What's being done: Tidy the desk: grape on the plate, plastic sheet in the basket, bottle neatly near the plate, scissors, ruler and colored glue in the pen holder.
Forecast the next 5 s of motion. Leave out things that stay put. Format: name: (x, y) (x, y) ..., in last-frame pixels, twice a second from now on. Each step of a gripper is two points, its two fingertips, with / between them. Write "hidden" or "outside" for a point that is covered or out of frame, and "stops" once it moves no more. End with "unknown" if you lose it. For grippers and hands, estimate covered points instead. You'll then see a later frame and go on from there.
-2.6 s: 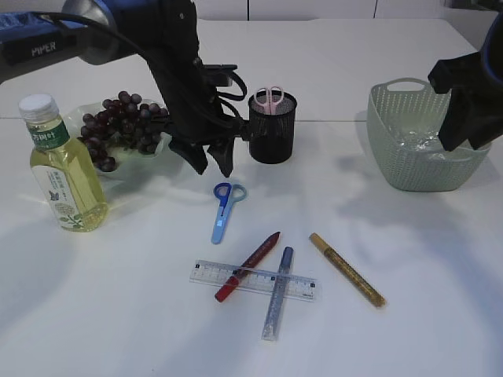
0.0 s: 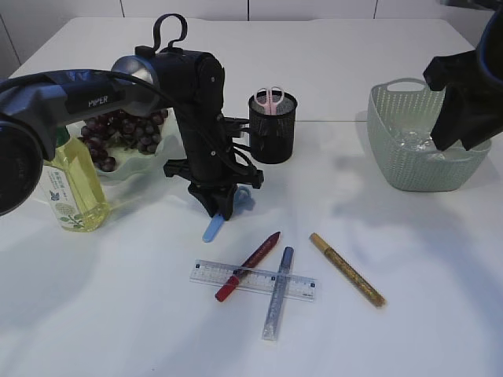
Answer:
blue scissors: (228, 210) (228, 214) (225, 209) (219, 199) (285, 204) (355, 209) (363, 210) stops
robot's left gripper: (223, 213)/(231, 214) (224, 213)/(231, 214) (209, 222)/(216, 224) (211, 202)/(218, 203) (237, 168)/(239, 169) (245, 152)/(245, 152) (227, 165)/(228, 165) (228, 159)/(229, 159) (236, 155)/(237, 156) (245, 159)/(253, 163) (264, 148)/(284, 161)
robot's right gripper: (439, 143)/(463, 142) (439, 143)/(462, 142) (438, 143)/(462, 143) (438, 143)/(462, 143) (438, 143)/(462, 143) (438, 134)/(461, 133) (438, 121)/(461, 121) (437, 120)/(461, 121) (447, 119)/(472, 121) (472, 122)/(498, 124) (493, 121)/outside

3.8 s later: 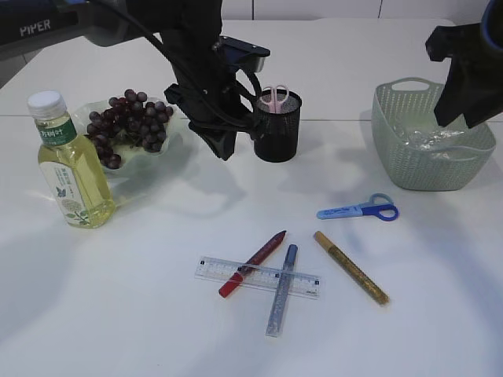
robot's left gripper: (232, 153)/(232, 154) (241, 157)/(243, 158) (259, 155)/(279, 167) (277, 142)/(296, 156) (293, 157)/(309, 171) (262, 127)/(284, 139) (229, 41)/(256, 49) (146, 50)/(176, 59) (63, 38)/(96, 49) (52, 29)/(87, 39) (50, 28)/(84, 38)
robot's right gripper: (442, 119)/(466, 121) (464, 120)/(490, 123) (491, 121)/outside (495, 121)/outside (495, 121)/outside (482, 120)/outside (453, 122)/(479, 126) (426, 126)/(452, 131) (408, 143)/(435, 150) (325, 146)/(344, 161) (352, 153)/(366, 170)

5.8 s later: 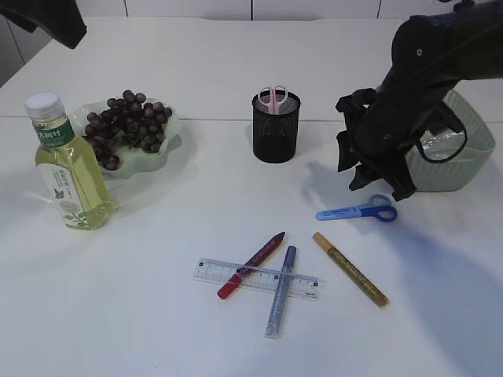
robot's right gripper: (343, 171)/(354, 187) (333, 176)/(343, 192) (352, 169)/(362, 185) (352, 175)/(362, 189) (351, 196)/(361, 210) (349, 196)/(359, 210) (348, 197)/(358, 211) (350, 196)/(360, 210) (348, 195)/(359, 209) (336, 196)/(348, 215) (336, 196)/(348, 215)

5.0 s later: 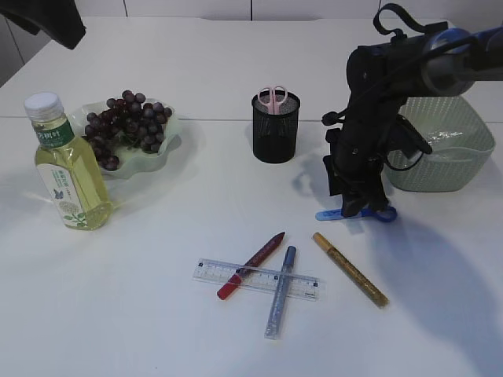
robot's left gripper: (42, 24)/(72, 35) (47, 26)/(77, 36) (47, 26)/(77, 37) (47, 26)/(77, 37) (53, 29)/(82, 38) (59, 32)/(88, 40) stops
robot's right gripper: (336, 195)/(348, 214) (339, 198)/(350, 217) (340, 204)/(352, 222) (340, 204)/(352, 223) (341, 206)/(353, 225) (341, 207)/(353, 225) (338, 213)/(349, 232) (341, 215)/(349, 229) (342, 218)/(348, 225) (341, 219)/(348, 226) (340, 224)/(349, 230)

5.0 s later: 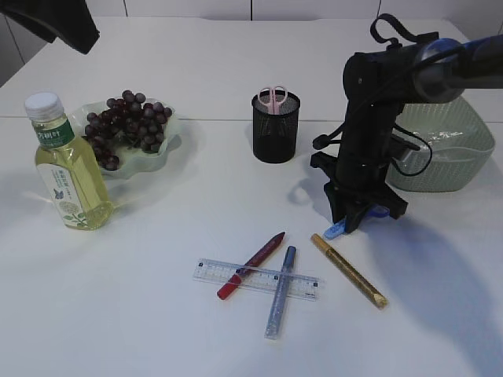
blue scissors: (360, 217) (359, 217) (354, 216) (349, 216) (341, 213) (327, 195) (321, 159) (311, 113) (305, 85) (287, 54) (278, 53)
robot's left gripper: (58, 31)/(86, 40) (58, 31)/(86, 40) (59, 32)/(88, 40) (64, 34)/(92, 42) (65, 35)/(94, 42) (65, 35)/(95, 42) (24, 23)/(64, 32) (20, 37)/(59, 47) (31, 50)/(69, 61) stops
robot's right gripper: (340, 224)/(349, 230) (344, 224)/(354, 229) (344, 226)/(355, 228) (344, 227)/(356, 227) (344, 228)/(355, 227) (326, 212)/(335, 210) (322, 173)/(332, 171) (312, 134)/(321, 131) (303, 107)/(312, 105) (284, 73)/(293, 71) (274, 76)/(282, 74)

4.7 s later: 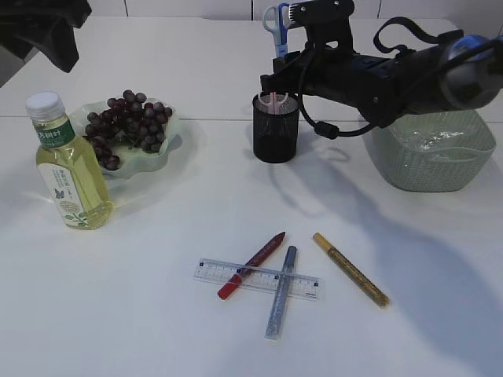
blue scissors: (280, 41) (276, 62) (273, 65) (273, 75) (273, 76) (273, 77) (274, 89) (274, 118) stops
robot's left gripper: (31, 49)/(68, 60) (26, 46)/(62, 58) (26, 46)/(61, 58) (26, 46)/(61, 57) (25, 46)/(61, 57) (26, 46)/(60, 57) (26, 46)/(60, 57) (25, 46)/(60, 57) (25, 46)/(60, 57) (28, 48)/(63, 59) (59, 63)/(93, 69)
robot's right gripper: (277, 68)/(286, 65) (274, 88)/(283, 85) (271, 85)/(280, 82) (273, 95)/(281, 92) (273, 95)/(281, 93) (273, 96)/(281, 93) (272, 96)/(282, 94) (271, 97)/(282, 93) (274, 93)/(286, 89) (294, 82)/(307, 79) (326, 111)/(340, 108)

